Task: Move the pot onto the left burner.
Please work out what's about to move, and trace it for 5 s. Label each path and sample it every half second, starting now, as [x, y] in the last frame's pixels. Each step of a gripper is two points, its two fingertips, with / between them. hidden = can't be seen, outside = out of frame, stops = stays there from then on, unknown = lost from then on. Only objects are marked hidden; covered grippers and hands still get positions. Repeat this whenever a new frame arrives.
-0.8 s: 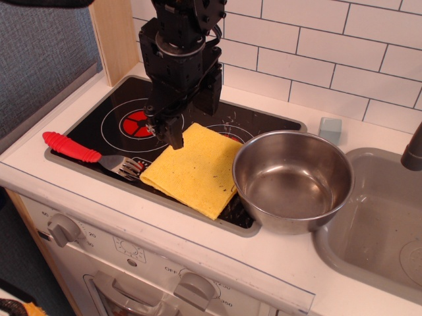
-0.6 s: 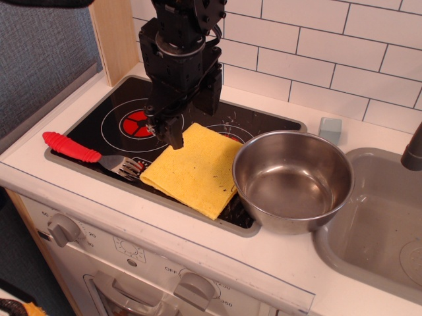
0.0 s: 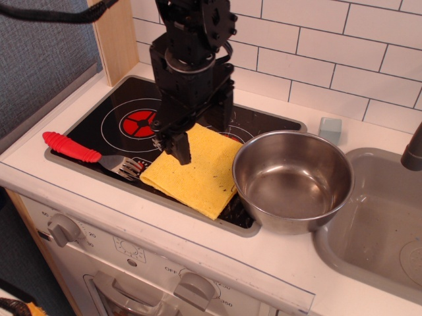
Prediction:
stainless steel pot: [293, 182] [293, 182] [297, 180] [309, 173] [308, 165] [303, 158] [256, 120] [201, 86] [156, 91] [136, 93] [134, 92]
black robot gripper: [185, 163]/[222, 130] [216, 184]/[260, 156] [232, 203]/[273, 181] [249, 203]/[271, 190] [250, 196]/[267, 184] [246, 189]/[263, 176] [203, 154]/[218, 142] [154, 121]/[166, 110] [122, 125]/[132, 113] [104, 129]/[117, 114] [95, 125]/[116, 105]

